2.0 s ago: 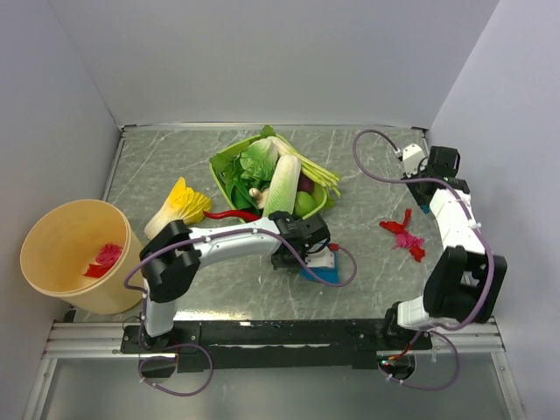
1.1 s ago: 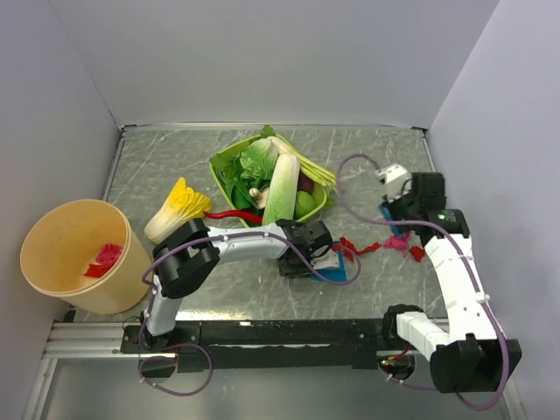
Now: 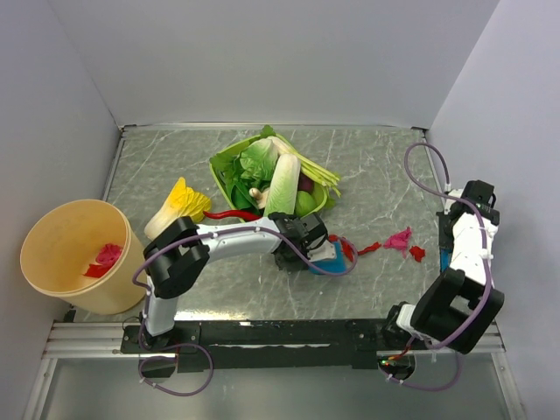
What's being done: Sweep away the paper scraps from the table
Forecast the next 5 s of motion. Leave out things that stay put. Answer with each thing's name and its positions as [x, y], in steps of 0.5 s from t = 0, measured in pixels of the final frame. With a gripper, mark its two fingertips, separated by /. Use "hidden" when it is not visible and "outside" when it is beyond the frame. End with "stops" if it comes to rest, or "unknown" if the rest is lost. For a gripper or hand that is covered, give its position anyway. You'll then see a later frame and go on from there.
blue dustpan: [323, 259] [319, 258] [328, 259] [328, 257] [322, 261] [303, 268] [290, 262] [300, 258] [314, 254] [325, 250] [335, 245]
small blue brush: [445, 254] [409, 239] [375, 239] [353, 243] [353, 237] [363, 220] [348, 222] [340, 231] [342, 241] [353, 233] [373, 223]
long red paper scrap: [357, 249] [355, 249] [347, 254] [340, 263] [328, 267] [306, 274] [292, 267] [301, 263] [313, 259] [323, 254] [332, 247]
pink paper scrap: [398, 240] [388, 235] [358, 237] [343, 247] [332, 238] [323, 237] [320, 235] [322, 241] [324, 247] [335, 245] [352, 235]
small red paper scrap: [417, 253] [398, 248] [366, 249] [346, 255] [334, 247] [318, 250] [306, 244] [310, 242] [317, 241] [325, 239] [334, 234]
robot's left gripper: [283, 262]/[283, 262] [279, 256]/[279, 256] [290, 254]/[290, 255] [290, 255]/[290, 255] [282, 260]/[282, 260] [263, 267]/[263, 267] [247, 265]/[247, 265] [258, 261]/[258, 261] [269, 261]/[269, 261] [285, 257]/[285, 257] [294, 252]/[294, 252]
robot's right gripper: [447, 250]/[448, 250] [411, 235]/[412, 234] [373, 234]/[374, 233] [352, 242]/[353, 242] [360, 233]/[361, 233] [368, 215]/[369, 215] [352, 217]/[353, 217] [333, 233]/[334, 232] [349, 236]/[350, 235] [361, 230]/[361, 229] [383, 219]/[384, 219]

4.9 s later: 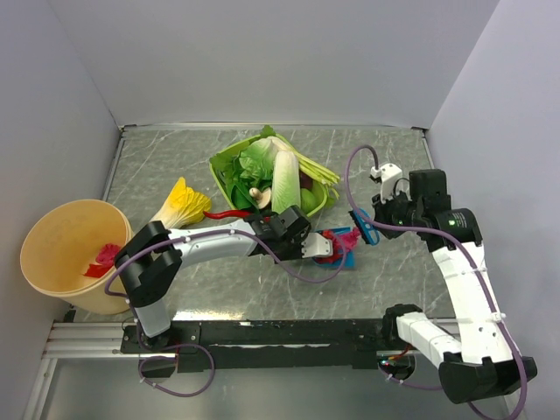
blue dustpan: [332, 249] [347, 234] [332, 198] [250, 155] [169, 150] [105, 177] [57, 212] [31, 253] [19, 246] [21, 131] [167, 170]
small blue brush: [367, 226] [390, 215] [393, 213] [388, 211] [383, 210] [374, 208] [365, 205] [362, 202] [361, 202] [364, 203] [393, 215]
long red paper scrap: [328, 251] [343, 235] [325, 199] [245, 156] [160, 151] [92, 180] [48, 217] [38, 254] [87, 260] [102, 257] hidden
pink paper scrap: [347, 239] [365, 224] [349, 186] [262, 136] [175, 128] [112, 155] [83, 197] [108, 250] [110, 254] [109, 255] hidden
small red paper scrap: [331, 237] [344, 223] [326, 188] [241, 148] [157, 144] [112, 170] [89, 190] hidden [105, 251] [101, 250] hidden
long green napa cabbage: [285, 186] [292, 183] [280, 180] [256, 186] [271, 218] [317, 261] [348, 287] [338, 279] [322, 265] stops
robot's left gripper: [290, 254]/[290, 254] [304, 244]/[304, 244] [297, 217]/[297, 217] [215, 179]/[215, 179] [142, 193]/[142, 193] [86, 230]/[86, 230] [41, 269]/[41, 269] [5, 307]/[5, 307] outside outside [136, 164]/[136, 164]
robot's right gripper: [375, 224]/[375, 223] [401, 211]/[402, 211] [401, 211]/[402, 211] [396, 206]/[397, 206] [390, 204]/[391, 205] [380, 203]/[381, 204] [370, 196]/[371, 196] [369, 194]/[369, 195] [368, 195]/[369, 195] [370, 195]/[371, 195] [406, 196]/[407, 196]

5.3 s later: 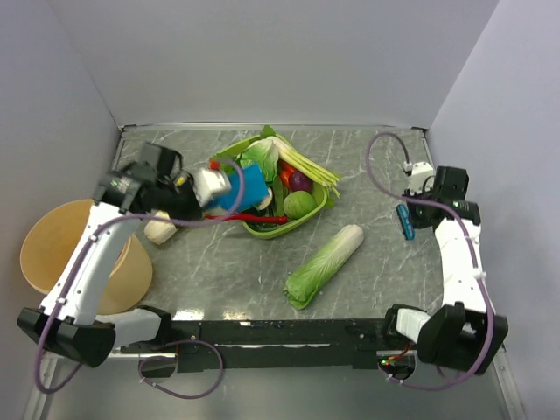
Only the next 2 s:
blue dustpan: [240, 189] [249, 257] [249, 268] [245, 272] [243, 272]
small blue brush: [407, 220] hidden hidden hidden [398, 262]
robot's left gripper: [202, 216]/[202, 216] [205, 271]/[205, 271] [207, 278]/[207, 279] [204, 268]/[207, 292] [209, 238]/[218, 267]
robot's right gripper: [410, 218]/[411, 218] [409, 228]/[409, 227] [403, 239]/[403, 238] [388, 267]/[406, 246] [388, 226]/[419, 217]

